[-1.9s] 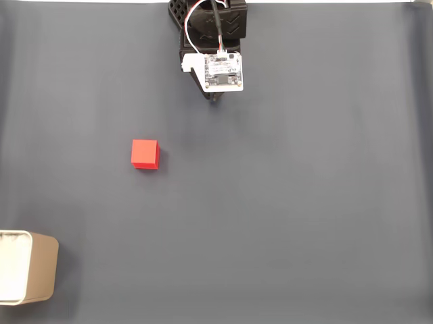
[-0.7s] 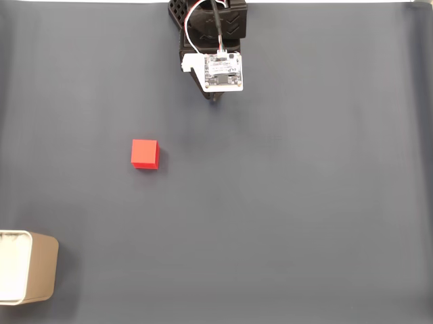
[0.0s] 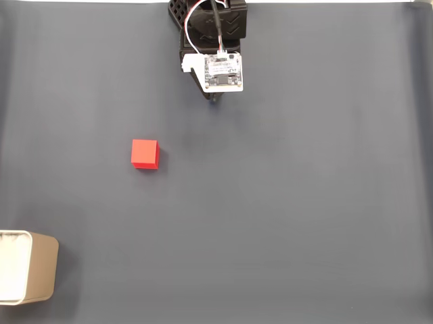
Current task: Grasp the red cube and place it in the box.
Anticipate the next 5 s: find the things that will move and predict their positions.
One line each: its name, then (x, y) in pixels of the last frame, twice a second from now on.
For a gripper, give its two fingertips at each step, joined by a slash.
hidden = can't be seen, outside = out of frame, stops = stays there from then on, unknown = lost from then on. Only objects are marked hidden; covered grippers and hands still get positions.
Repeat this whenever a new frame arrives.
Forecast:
black robot gripper: (208, 99)/(214, 102) (208, 114)/(215, 116) (212, 115)/(220, 116) (184, 109)/(192, 113) (163, 109)/(173, 115) (149, 114)/(177, 129) (136, 126)/(182, 148) (129, 135)/(182, 160) (128, 143)/(184, 169) (128, 146)/(183, 171) (129, 144)/(184, 167)

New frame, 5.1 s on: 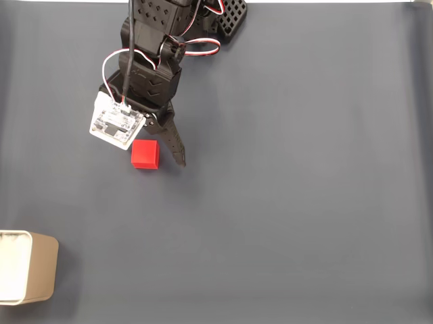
red cube: (145, 154) (145, 154) (148, 154) (152, 155) (153, 155) (152, 156) (149, 158) (143, 159) (112, 171) (57, 199) (19, 223)
black robot gripper: (129, 143)/(184, 166) (134, 145)/(192, 165) (137, 147)/(198, 164) (140, 148)/(203, 164) (141, 149)/(200, 165) (139, 150)/(171, 167) (137, 152)/(163, 170) (131, 153)/(157, 171) (100, 164)/(127, 186) (44, 188)/(74, 216) (9, 209)/(33, 242)

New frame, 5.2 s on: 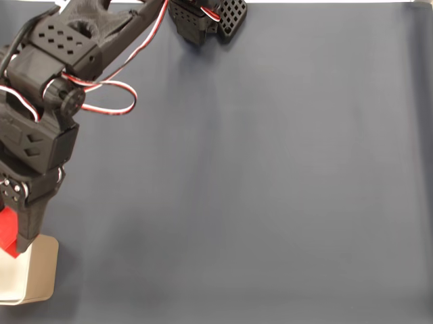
red cube: (8, 232) (1, 252) hidden hidden hidden (4, 270) (9, 270) stops
black robot gripper: (0, 217)/(20, 252) (0, 237)/(7, 271) (0, 236)/(0, 271) (0, 237)/(7, 280) (0, 238)/(14, 289) (0, 238)/(19, 296) (0, 238)/(22, 297) (20, 228)/(36, 264) (41, 217)/(51, 230) (100, 188)/(108, 194) (168, 153)/(177, 156)

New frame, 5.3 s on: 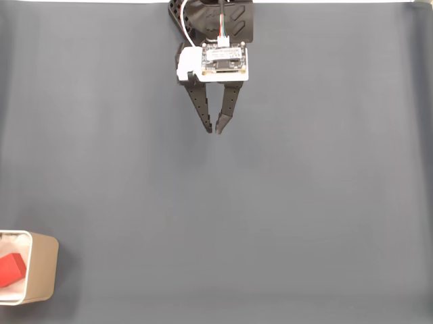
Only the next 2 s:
black robot gripper: (210, 132)/(218, 134) (208, 119)/(216, 122) (207, 107)/(214, 110) (206, 102)/(213, 105) (206, 100)/(213, 103)

